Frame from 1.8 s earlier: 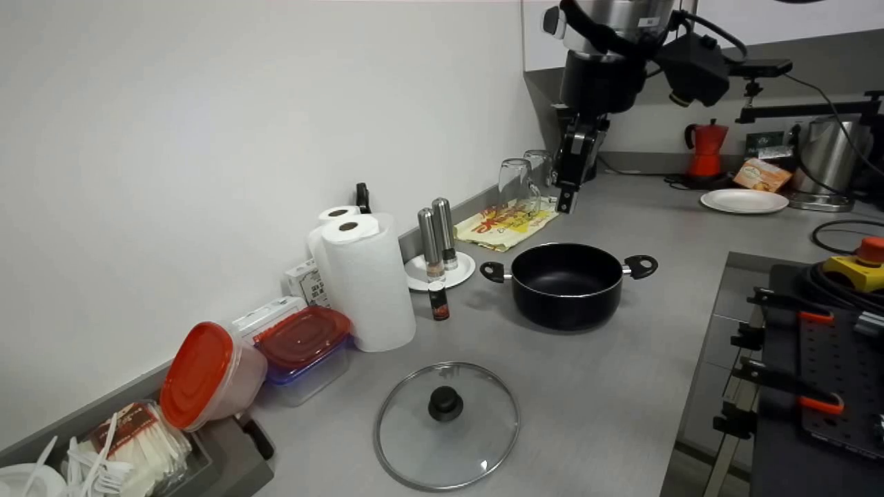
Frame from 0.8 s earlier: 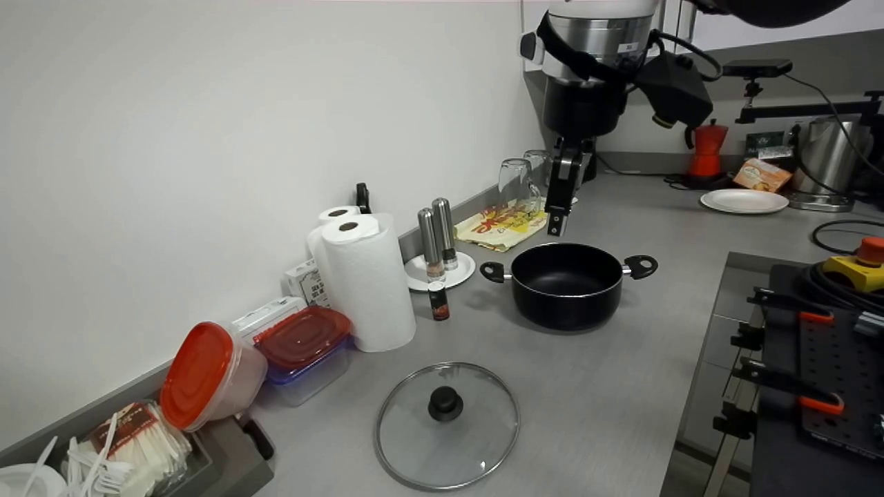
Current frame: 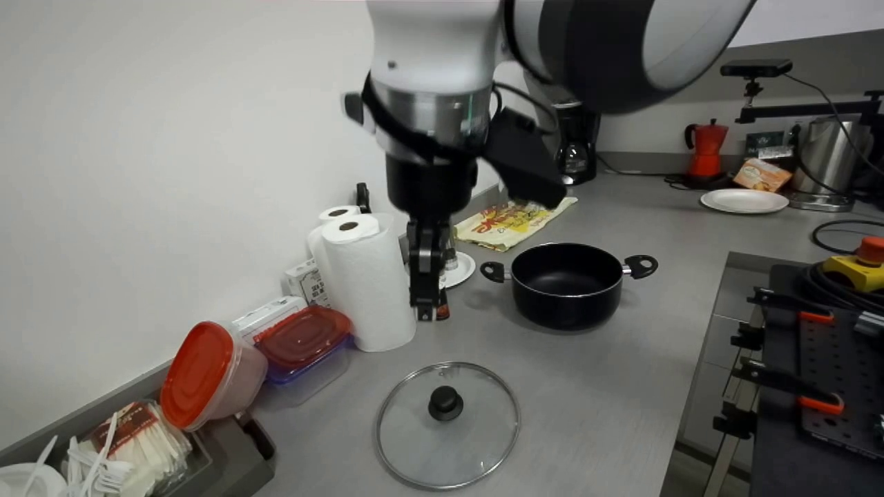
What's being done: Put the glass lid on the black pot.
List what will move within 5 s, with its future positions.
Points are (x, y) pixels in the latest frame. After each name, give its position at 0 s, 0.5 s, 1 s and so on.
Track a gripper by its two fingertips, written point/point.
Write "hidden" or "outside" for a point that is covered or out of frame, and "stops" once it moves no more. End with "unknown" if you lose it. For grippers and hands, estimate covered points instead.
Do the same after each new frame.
glass lid with black knob: (446, 424) (446, 424) (446, 424) (446, 424) (446, 424) (446, 424) (446, 424) (446, 424) (446, 424) (445, 422) (440, 398)
gripper: (426, 259)/(421, 314) (458, 371)/(463, 429) (450, 341)/(450, 388) (439, 338)/(435, 382) (470, 376)/(467, 421) (457, 372)/(451, 416) (449, 372)/(443, 416) (446, 378)/(440, 423) (443, 391)/(439, 421) (440, 391)/(437, 414) (437, 382)/(434, 406)

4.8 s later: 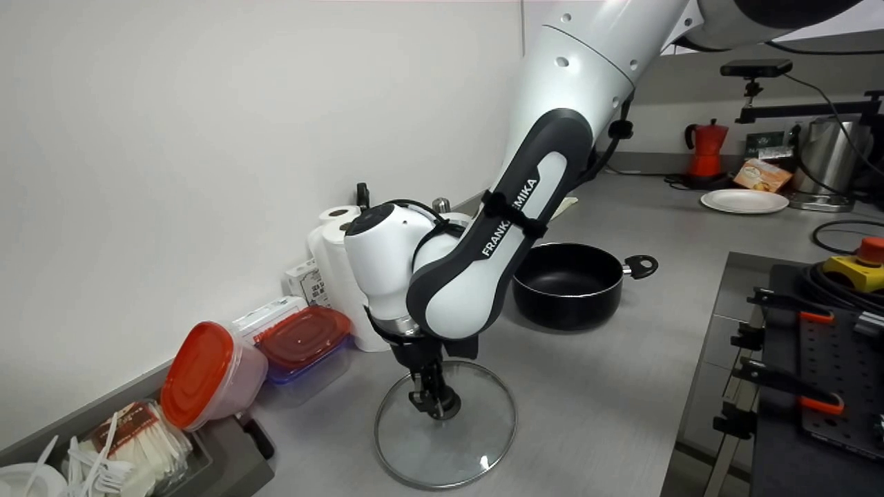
glass lid with black knob: (445, 422) (433, 363) (429, 299) (483, 214) (545, 173) (580, 188) (575, 205) (568, 223) (558, 246) (559, 251) (559, 256)
gripper: (440, 390)/(437, 414) (425, 349)/(422, 373) (420, 262)/(417, 286) (480, 178)/(475, 200) (547, 135)/(539, 152) (588, 168)/(577, 182) (589, 192)/(577, 205) (570, 200)/(557, 211) (560, 225)/(549, 235) (560, 233)/(549, 243) (565, 245)/(555, 255)

